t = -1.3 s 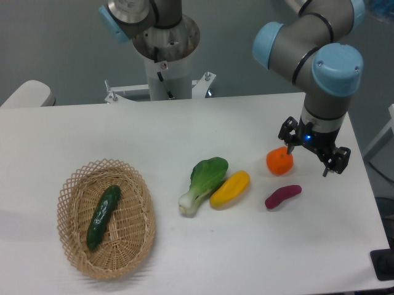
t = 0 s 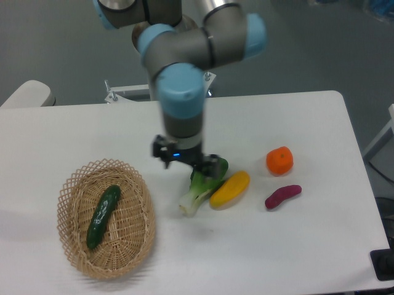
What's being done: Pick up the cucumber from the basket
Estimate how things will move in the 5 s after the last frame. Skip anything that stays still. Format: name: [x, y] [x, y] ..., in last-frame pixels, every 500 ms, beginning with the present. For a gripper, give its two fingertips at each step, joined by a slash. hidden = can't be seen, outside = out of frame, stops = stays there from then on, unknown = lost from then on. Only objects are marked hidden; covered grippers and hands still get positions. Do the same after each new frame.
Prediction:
dark green cucumber: [103, 216] [103, 216] [103, 216] [103, 216] [103, 216] [103, 218] [102, 221] [130, 224] [203, 207] [261, 190] [287, 180]
gripper: [201, 178]/[167, 166] [143, 195]/[108, 187] [124, 209]/[92, 199] [119, 215]/[89, 204] [118, 216]/[91, 207] [111, 215]/[100, 211] [109, 218]/[99, 214] [135, 224]/[124, 219] [213, 209]/[202, 203] [279, 189]/[268, 182] [297, 182]/[287, 175]

